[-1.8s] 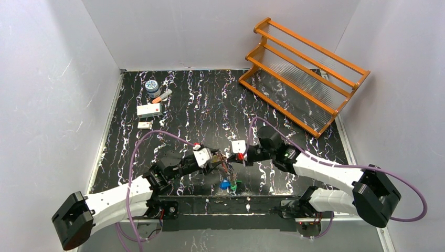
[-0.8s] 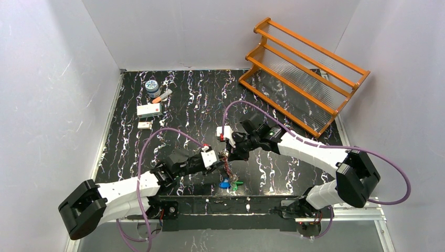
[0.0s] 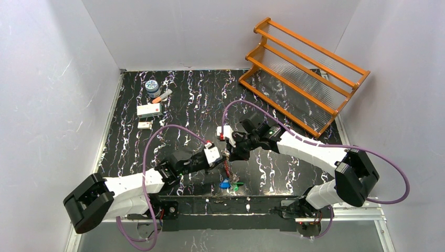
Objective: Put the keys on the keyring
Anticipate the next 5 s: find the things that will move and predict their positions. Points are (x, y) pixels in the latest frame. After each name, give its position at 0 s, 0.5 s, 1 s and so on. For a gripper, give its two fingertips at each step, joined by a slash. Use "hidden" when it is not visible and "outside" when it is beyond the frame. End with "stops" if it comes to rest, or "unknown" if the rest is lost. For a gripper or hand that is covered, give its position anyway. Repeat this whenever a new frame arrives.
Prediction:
robot's left gripper: (227, 158)/(227, 159) (224, 154)/(224, 155) (224, 154)/(225, 155) (225, 156)/(225, 156) (225, 155)/(225, 156) (219, 145)/(225, 156) (218, 151)/(223, 161) (220, 158)/(223, 165) (223, 155)/(225, 159) (225, 154)/(225, 155) (221, 153)/(222, 153)
robot's right gripper: (229, 160)/(229, 160) (232, 151)/(233, 140) (230, 155)/(229, 147) (227, 156)/(226, 152) (226, 155)/(226, 155) (228, 151)/(228, 151) (227, 154)/(227, 154) (225, 155)/(225, 155) (224, 156)/(224, 156) (224, 156)/(224, 156) (227, 154)/(227, 148)

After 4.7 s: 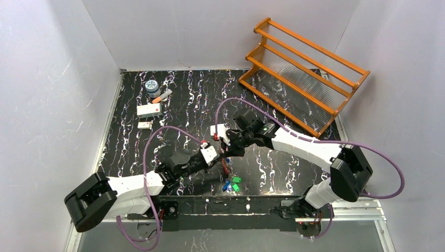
robot's right gripper: (224, 156)/(224, 156) (229, 155)/(229, 148) (229, 155)/(227, 146) (227, 157)/(225, 151) (225, 154)/(225, 154) (228, 154)/(228, 154) (229, 151)/(229, 151) (226, 154)/(226, 154) (224, 157)/(224, 157) stops

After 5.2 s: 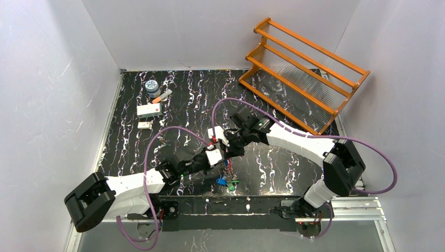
robot's right gripper: (224, 158)/(224, 158) (224, 158)/(224, 158) (225, 161)/(224, 151) (230, 149)/(230, 142) (228, 151)/(227, 146) (227, 151)/(227, 150) (227, 151)/(227, 151) (228, 151)/(228, 151) (229, 153)/(227, 146) (226, 151)/(226, 151) (227, 150)/(227, 150)

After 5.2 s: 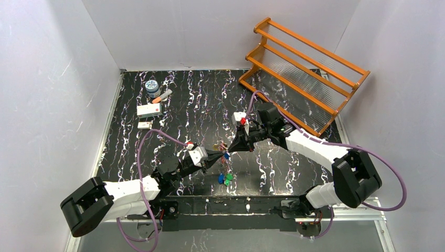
keyring with colored tagged keys: (225, 164) (225, 164) (225, 165) (225, 166) (225, 166) (225, 169) (229, 171) stops
robot's left gripper: (224, 152)/(224, 153) (224, 152)/(225, 153) (224, 152)/(225, 153) (225, 154)/(226, 155) (225, 154)/(226, 155) (222, 149)/(226, 156) (218, 146)/(225, 158) (225, 155)/(228, 162) (227, 160)/(227, 161) stops
robot's right gripper: (228, 150)/(228, 150) (231, 152)/(231, 152) (231, 151)/(230, 143) (226, 154)/(225, 148) (225, 154)/(224, 153) (226, 155)/(226, 155) (231, 157)/(231, 157) (227, 160)/(227, 160) (226, 160)/(226, 160) (226, 159)/(226, 159) (226, 157)/(227, 148)

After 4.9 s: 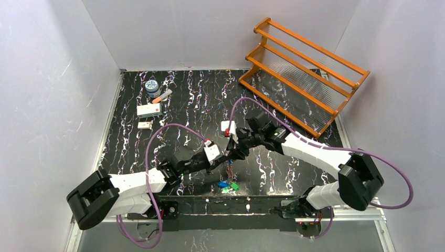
robot's left gripper: (228, 158)/(228, 158) (226, 155)/(226, 156) (226, 153)/(226, 154) (226, 153)/(226, 154) (226, 153)/(226, 153) (226, 153)/(227, 153) (226, 153)/(227, 153) (226, 153)/(227, 153) (227, 153)/(227, 154) (220, 142)/(227, 153) (218, 146)/(224, 157)

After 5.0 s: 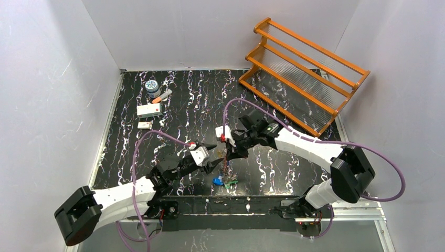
robot's left gripper: (217, 146)/(224, 157) (223, 155)/(225, 163) (225, 160)/(226, 162) (225, 159)/(225, 160) stops
robot's right gripper: (226, 159)/(226, 159) (226, 160)/(226, 160) (225, 161)/(225, 161) (224, 161)/(223, 156) (228, 150)/(229, 142) (227, 154)/(227, 150) (226, 154)/(226, 153) stops

